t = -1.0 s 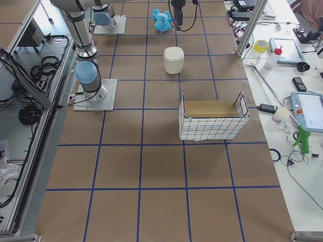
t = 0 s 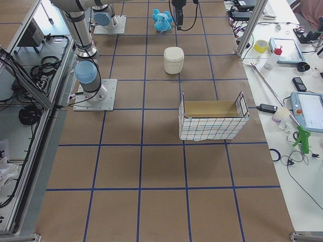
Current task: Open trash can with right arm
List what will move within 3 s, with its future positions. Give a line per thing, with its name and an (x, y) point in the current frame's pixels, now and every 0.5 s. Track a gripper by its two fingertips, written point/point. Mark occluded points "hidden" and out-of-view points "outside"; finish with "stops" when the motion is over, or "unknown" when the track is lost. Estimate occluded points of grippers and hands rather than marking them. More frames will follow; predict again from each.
cream trash can lid: (174, 53) (174, 53) (174, 53) (174, 53) (174, 50) (174, 47) (174, 45)
black robot gripper: (179, 30)/(180, 30) (178, 34)/(179, 34) (177, 41)/(178, 41) (175, 52)/(176, 52) (176, 49)/(177, 49) (177, 45)/(178, 45) (178, 43)/(179, 43)

